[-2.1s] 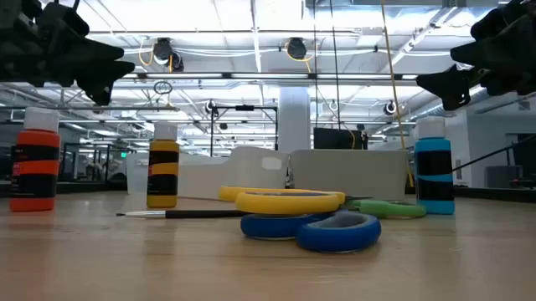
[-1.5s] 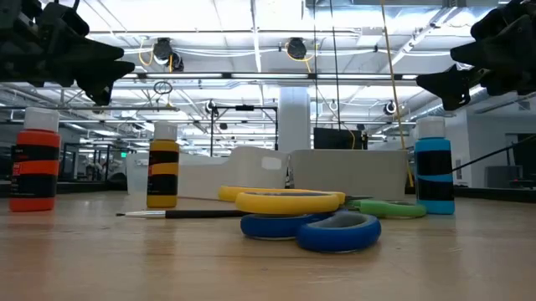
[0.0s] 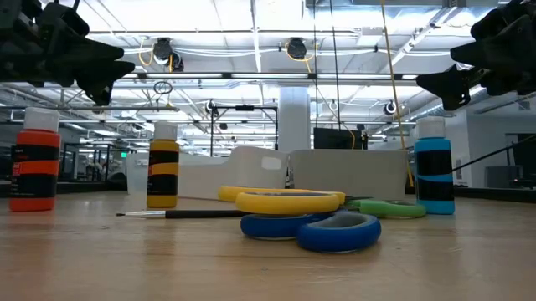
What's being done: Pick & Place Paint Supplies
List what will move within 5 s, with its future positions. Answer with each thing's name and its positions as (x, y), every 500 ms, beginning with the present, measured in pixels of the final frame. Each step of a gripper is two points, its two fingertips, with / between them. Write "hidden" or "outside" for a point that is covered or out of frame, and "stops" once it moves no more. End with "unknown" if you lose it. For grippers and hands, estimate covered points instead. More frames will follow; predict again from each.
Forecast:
robot's left gripper: (134, 66)/(122, 52) (134, 66)/(122, 52) (134, 66)/(122, 52) (134, 66)/(122, 52) (134, 66)/(122, 52) (135, 39)/(123, 24) (181, 49)/(169, 21) (214, 58)/(191, 16) (250, 90)/(226, 35) (270, 153)/(265, 140) (268, 174)/(264, 172)

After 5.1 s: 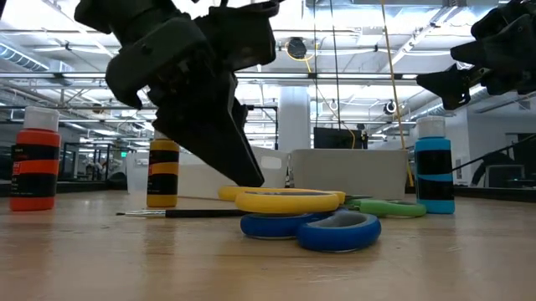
yellow-handled scissors: (283, 200) (276, 201) (269, 202) (258, 190) (227, 130) (197, 69) (194, 121) (208, 151) (215, 156) stops
blue-handled scissors: (312, 227) (317, 226) (323, 225) (327, 225) (328, 227) stops
robot's left gripper: (264, 177)/(261, 177) (259, 206)/(251, 211) (256, 220)/(255, 224) (255, 221)/(255, 221) (279, 111)/(279, 109) (212, 31)/(213, 30) (163, 90)/(163, 90) (157, 102)/(157, 102) stops

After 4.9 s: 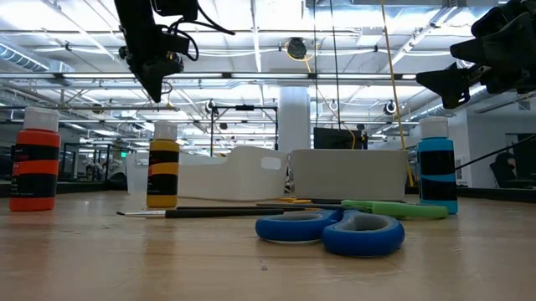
robot's left gripper: (158, 102)/(159, 103) (208, 78)/(209, 78) (188, 89)/(189, 88) (187, 90)/(187, 90) (186, 92)/(186, 92) (184, 94)/(185, 93) (184, 94)/(185, 93) (186, 92)/(187, 91) (212, 98)/(219, 97) (233, 133)/(234, 136) (233, 140)/(239, 135)
robot's right gripper: (450, 79)/(419, 100) (449, 62)/(418, 87) outside/(422, 30) (414, 41)/(415, 69) (309, 33)/(319, 45) (251, 113)/(263, 115) (239, 142)/(251, 142) (237, 141)/(250, 142) (276, 77)/(285, 85) (326, 59)/(334, 66) (339, 59)/(346, 67)

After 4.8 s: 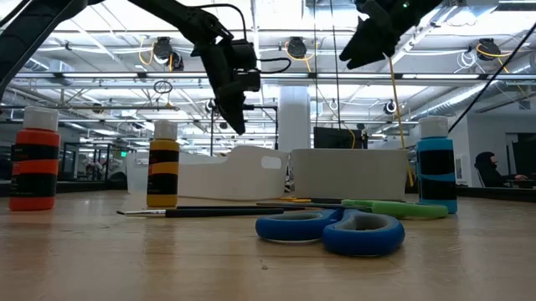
clear plastic bin: (159, 173) (159, 173) (158, 173) (157, 173) (157, 173) (157, 173) (157, 173) (140, 172) stops
robot's left gripper: (240, 136)/(242, 133) (227, 143)/(234, 134) (225, 161)/(233, 152) (228, 161)/(231, 157) (233, 158)/(233, 158) (249, 164)/(249, 165) (244, 181)/(244, 181) (255, 189)/(255, 189) (266, 162)/(266, 162) (262, 62)/(262, 62) (224, 56)/(224, 55)
robot's right gripper: (339, 60)/(346, 67) (339, 60)/(346, 67) (339, 60)/(346, 67) (339, 60)/(346, 67) (339, 60)/(346, 67) (338, 58)/(344, 65) (332, 63)/(340, 70) (330, 62)/(338, 69) (317, 67)/(326, 72) (272, 121)/(277, 119) (264, 185)/(263, 181)

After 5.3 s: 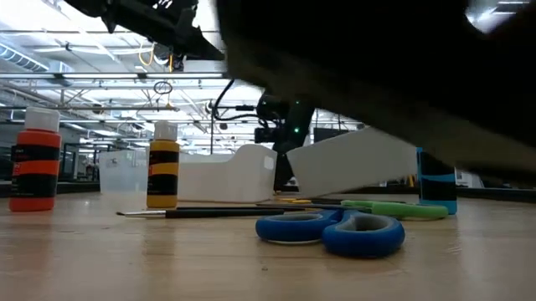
light gray rectangular bin: (353, 158) (353, 150) (368, 171) (368, 171) (368, 171) (368, 171) (368, 171) (368, 171) (373, 171) (393, 171) (393, 171)
robot's left gripper: (224, 58)/(224, 58) (223, 60)/(224, 59) (221, 65)/(222, 64) (221, 65)/(222, 64) (221, 65)/(222, 64) (220, 68)/(221, 67) (220, 68)/(220, 67) (218, 71)/(219, 70) stops
robot's right gripper: (279, 191)/(275, 188) (281, 187)/(282, 182) (260, 180)/(261, 179) (295, 191)/(295, 191) (304, 180)/(304, 180) (293, 196)/(293, 196) (308, 192)/(308, 192) (286, 188)/(286, 188) (321, 199)/(321, 199) (284, 174)/(284, 174) (299, 196)/(299, 196)

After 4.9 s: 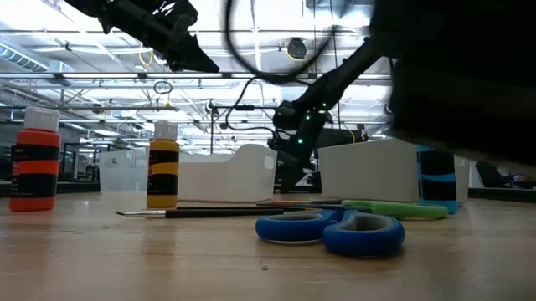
yellow-handled scissors: hidden hidden hidden (277, 191) (277, 191) (295, 192) (295, 190) (297, 183) (299, 177) (293, 155) (282, 129)
robot's left gripper: (218, 72)/(219, 71) (218, 72)/(218, 71) (218, 72)/(218, 71) (218, 72)/(218, 71) (218, 72)/(218, 71) (216, 75)/(217, 74) (216, 75)/(217, 74) (216, 75)/(217, 74) (217, 73)/(218, 72) (218, 72)/(218, 71) (234, 94)/(243, 81)
robot's right gripper: (289, 194)/(289, 194) (281, 182)/(281, 182) (316, 203)/(316, 203) (285, 173)/(285, 173) (298, 194)/(298, 194) (335, 191)/(335, 191) (280, 170)/(283, 165) (288, 195)/(290, 194) (311, 209)/(311, 208) (278, 141)/(278, 140) (262, 114)/(262, 111)

